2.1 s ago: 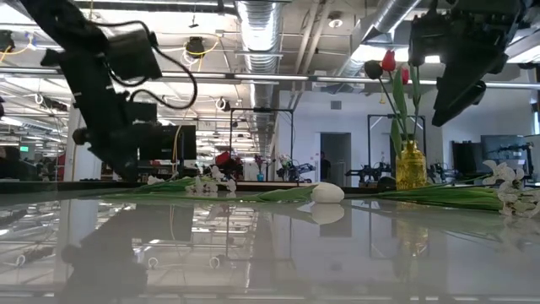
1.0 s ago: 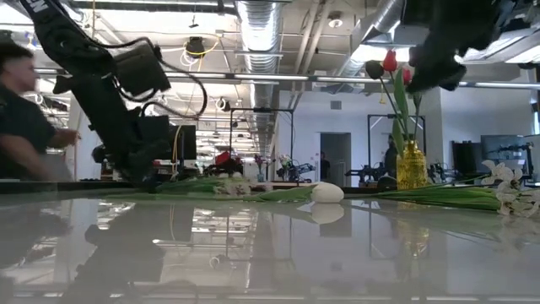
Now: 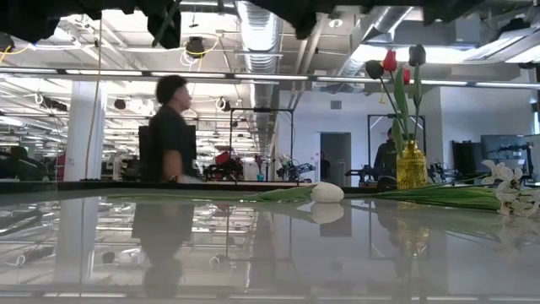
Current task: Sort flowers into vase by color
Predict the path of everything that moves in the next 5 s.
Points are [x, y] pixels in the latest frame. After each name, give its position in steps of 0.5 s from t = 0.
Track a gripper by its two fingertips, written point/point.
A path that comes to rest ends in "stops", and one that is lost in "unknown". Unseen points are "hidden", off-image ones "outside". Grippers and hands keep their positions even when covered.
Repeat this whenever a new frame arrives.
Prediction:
white blossom sprig with green leaves: [167, 22] hidden hidden hidden hidden hidden hidden hidden [505, 8] stops
robot's left gripper: outside outside outside [221, 56]/[212, 40] [223, 59]/[216, 44] [226, 62]/[221, 47] [226, 62]/[221, 46] [226, 58]/[220, 42] [226, 57]/[219, 42] [221, 72]/[211, 60] [245, 73]/[240, 65]

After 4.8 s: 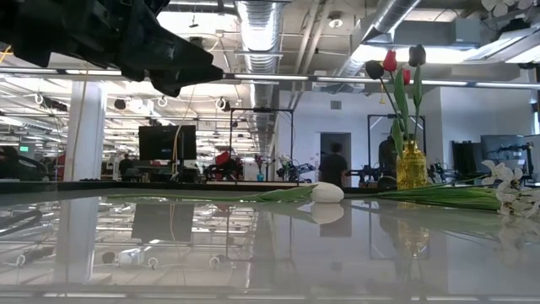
white blossom sprig with green leaves: [505, 6] [505, 6] [505, 6] [505, 6] [505, 6] [502, 6] [493, 7] stops
white blossom sprig with green leaves: [478, 193] [478, 193] [478, 193] [472, 191] [461, 100] [451, 10] hidden hidden hidden hidden hidden
robot's left gripper: [223, 73]/[214, 62] [321, 112]/[322, 114] [382, 179]/[386, 187] [392, 207]/[392, 208] [402, 116]/[402, 116] [391, 13]/[391, 13] outside outside outside outside [326, 28]/[325, 14]

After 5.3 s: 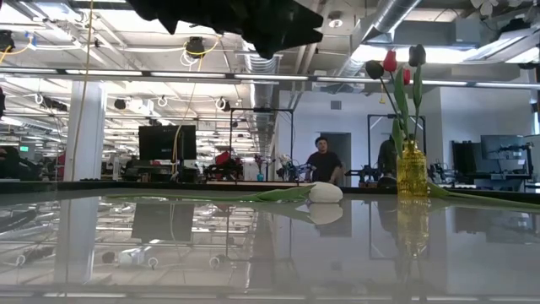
robot's left gripper: [322, 36]/[323, 23] [321, 41]/[322, 28] [322, 35]/[324, 21] [322, 36]/[324, 21] [322, 36]/[324, 22] [322, 36]/[324, 21] [322, 36]/[324, 21] [322, 36]/[324, 21] [322, 37]/[323, 25] [279, 116]/[273, 113] [221, 188]/[218, 192]

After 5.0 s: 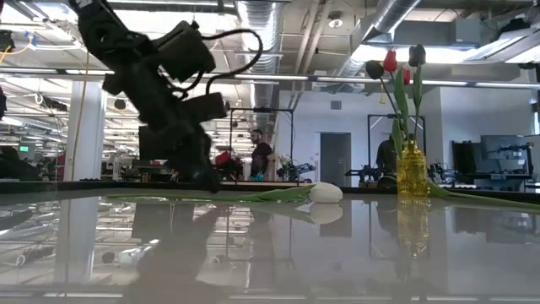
white tulip: [271, 195] [271, 195] [319, 81] hidden hidden hidden hidden hidden hidden hidden hidden
robot's left gripper: [221, 188]/[218, 192] [193, 211]/[192, 212] [257, 115]/[257, 115] outside outside outside outside [292, 21]/[292, 9] [292, 23]/[292, 12] [292, 32]/[292, 19] [285, 65]/[285, 51]

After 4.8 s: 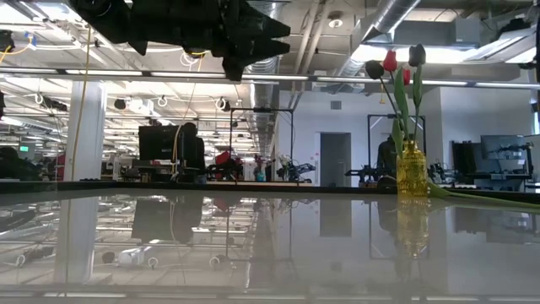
robot's left gripper: [290, 45]/[290, 31] [280, 75]/[281, 61] [279, 67]/[279, 51] [279, 66]/[279, 50] [279, 66]/[279, 50] [279, 65]/[279, 48] [276, 68]/[274, 53] [266, 90]/[261, 81] [231, 136]/[224, 133] [207, 155]/[195, 149] [212, 137]/[201, 130]
robot's right gripper: outside outside outside outside outside outside outside outside outside [411, 82]/[420, 82] [445, 147]/[458, 146]

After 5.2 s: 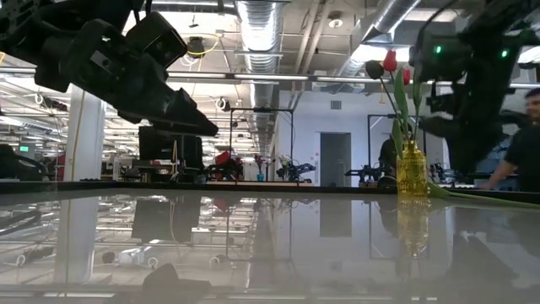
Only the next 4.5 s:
pale tulip with long green stem: [462, 196] [462, 196] [460, 195] [447, 189] [420, 157] [373, 84] [325, 23] [282, 14] [282, 16] [288, 13]
robot's left gripper: [216, 130]/[205, 122] [216, 131]/[206, 121] [215, 132]/[205, 123] [210, 142]/[200, 133] [211, 138]/[201, 129] [231, 78]/[220, 60] [278, 17]/outside [286, 13]/outside [284, 5]/outside outside
robot's right gripper: [453, 169]/[467, 166] [455, 195]/[468, 192] [470, 204]/[473, 203] [495, 195]/[495, 194] [424, 155]/[424, 155] outside outside outside outside outside

